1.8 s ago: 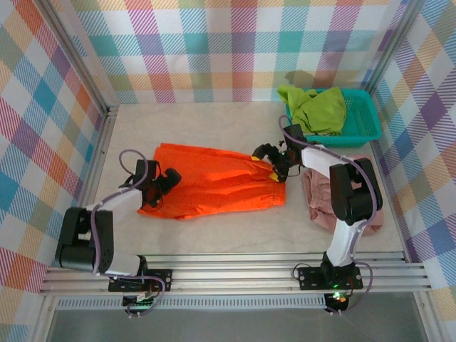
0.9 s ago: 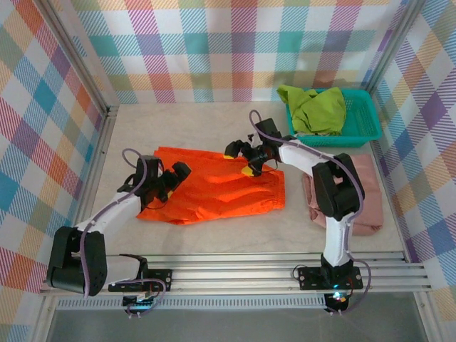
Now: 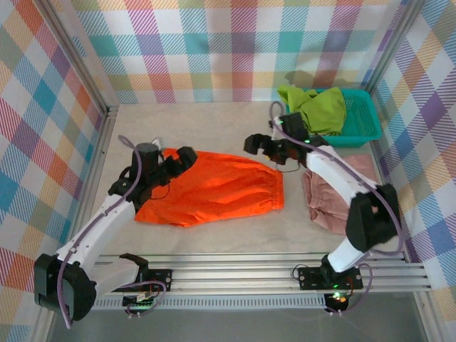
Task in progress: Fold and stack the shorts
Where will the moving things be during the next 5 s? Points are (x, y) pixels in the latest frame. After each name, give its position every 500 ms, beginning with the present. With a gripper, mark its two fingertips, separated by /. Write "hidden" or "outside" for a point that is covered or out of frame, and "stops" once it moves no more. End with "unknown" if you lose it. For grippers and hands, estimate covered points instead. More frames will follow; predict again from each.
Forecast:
orange shorts: (207, 187) (207, 187) (206, 187) (204, 187) (203, 187) (204, 187) (211, 188) (222, 185) (233, 183) (242, 181) (240, 182)
robot's left gripper: (178, 168)/(195, 155) (261, 173)/(264, 172) (264, 192)/(264, 192) (259, 195)/(259, 195) (259, 195)/(259, 195) (258, 195)/(258, 195) (222, 170)/(240, 161) (198, 188)/(214, 180) (212, 196)/(213, 196) (219, 199)/(219, 199) (221, 198)/(222, 198)
robot's right gripper: (246, 148)/(265, 155) (277, 178)/(293, 188) (275, 179)/(287, 187) (271, 184)/(281, 193) (266, 186)/(273, 193) (265, 191)/(266, 192) (279, 178)/(280, 178) (307, 157)/(309, 156) (288, 145)/(290, 144) (256, 150)/(258, 149) (238, 167)/(240, 167)

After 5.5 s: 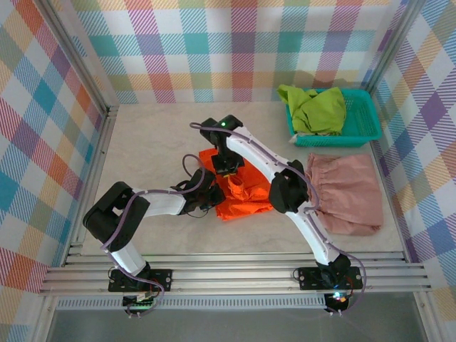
orange shorts: (239, 184) (234, 187) (234, 187) (234, 185) (234, 185) (232, 187) (232, 187) (232, 187) (225, 186) (221, 185) (221, 185)
robot's left gripper: (222, 198)/(223, 197) (197, 207)/(214, 199) (186, 180)/(200, 165) (217, 163)/(227, 144) (210, 165)/(220, 147) (206, 173)/(218, 158) (197, 162)/(212, 148) (211, 184)/(227, 172) (203, 200)/(220, 189) (197, 199)/(216, 191) (197, 199)/(216, 191)
robot's right gripper: (228, 176)/(230, 176) (208, 178)/(219, 178) (210, 149)/(227, 157) (209, 178)/(220, 195) (205, 186)/(213, 204) (202, 187)/(208, 207) (207, 181)/(219, 197) (255, 169)/(276, 175) (254, 178)/(273, 180) (249, 181)/(262, 184) (245, 176)/(255, 179)

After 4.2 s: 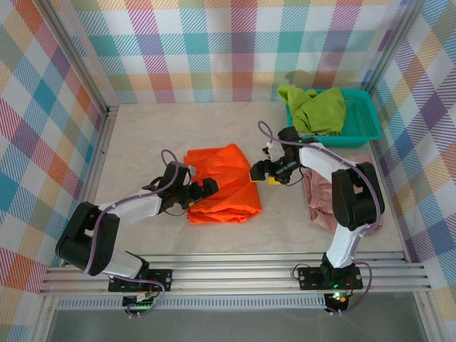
orange shorts: (221, 185) (221, 185) (221, 185) (223, 186) (227, 186) (254, 185) (285, 186) (306, 182) (321, 175) (333, 174) (337, 178)
robot's left gripper: (198, 199)/(216, 189) (197, 199)/(216, 191) (197, 199)/(216, 191) (197, 199)/(216, 191) (191, 195)/(210, 186) (188, 193)/(207, 183) (190, 193)/(208, 182) (191, 193)/(209, 182) (191, 192)/(209, 181) (192, 193)/(209, 181) (195, 194)/(212, 183)
robot's right gripper: (252, 180)/(267, 182) (248, 177)/(259, 180) (242, 177)/(252, 179) (238, 181)/(246, 183) (246, 183)/(246, 183) (277, 177)/(277, 177) (302, 171)/(302, 171) (318, 166)/(318, 165) (328, 155)/(329, 155) (344, 156)/(345, 156) (361, 160)/(361, 160)

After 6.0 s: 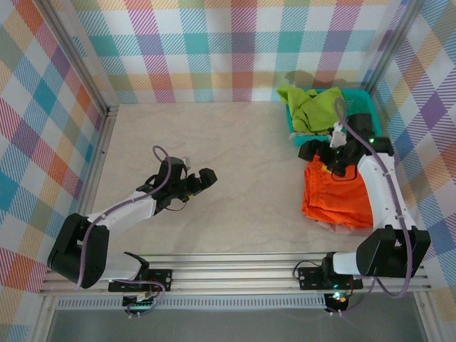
green shorts: (316, 110) (316, 110) (316, 110) (316, 110) (316, 110) (315, 110) (312, 104) (272, 92) (231, 111) (215, 149) (213, 156)
robot's left gripper: (198, 189)/(214, 178) (196, 188)/(213, 177) (195, 188)/(212, 176) (191, 190)/(209, 179) (190, 191)/(208, 180) (190, 192)/(208, 181) (190, 192)/(208, 180) (190, 190)/(208, 179) (183, 187)/(201, 175) (176, 188)/(193, 177) (199, 189)/(217, 181)
robot's right gripper: (301, 156)/(323, 167) (298, 183)/(311, 200) (298, 146)/(317, 158) (295, 114)/(313, 120) (294, 119)/(306, 122) (299, 120)/(300, 121) (305, 84)/(306, 85) (265, 44)/(266, 44) (214, 56)/(215, 56) (234, 106)/(234, 106) (236, 110)/(236, 110)

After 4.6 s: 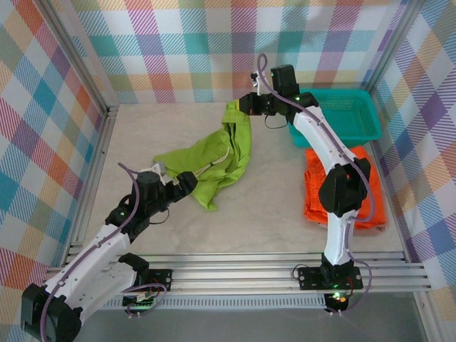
green shorts: (212, 157) (213, 155) (213, 155) (213, 156) (213, 157) (213, 157) (215, 159) (219, 168) (221, 174) stops
robot's left gripper: (176, 188)/(194, 177) (207, 182)/(225, 177) (226, 174)/(239, 179) (226, 165)/(237, 172) (231, 172)/(231, 172) (218, 139)/(218, 139) (208, 135)/(208, 135) (227, 179)/(228, 179) (195, 146)/(214, 141) (188, 152)/(201, 144) (194, 149)/(202, 144)
robot's right gripper: (237, 106)/(237, 106) (236, 110)/(237, 111) (241, 112)/(241, 112) (242, 115)/(242, 115) (241, 117)/(242, 117) (230, 102)/(231, 103) (220, 85)/(222, 87) (242, 110)/(255, 117) (245, 172)/(260, 175) (219, 188)/(242, 184) (223, 194)/(237, 191)

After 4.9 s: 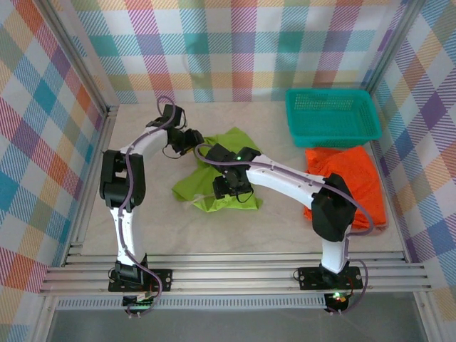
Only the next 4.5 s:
green shorts: (221, 174) (221, 173) (186, 162) (136, 143) (136, 131) (193, 166) (208, 182) (212, 185) stops
robot's left gripper: (192, 149)/(201, 143) (200, 147)/(200, 147) (174, 118)/(175, 118) (77, 63)/(77, 62) (152, 57)/(152, 57) (222, 112)/(222, 112) (204, 99)/(221, 95) (164, 148)/(180, 141) (168, 187)/(180, 180) (173, 188)/(180, 182)
robot's right gripper: (222, 194)/(238, 190) (228, 193)/(232, 192) (201, 176)/(202, 176) (126, 158)/(126, 158) (184, 156)/(185, 156) (242, 193)/(242, 193) (268, 213)/(269, 213) (269, 210)/(284, 213) (255, 161)/(275, 163) (250, 143)/(267, 146)

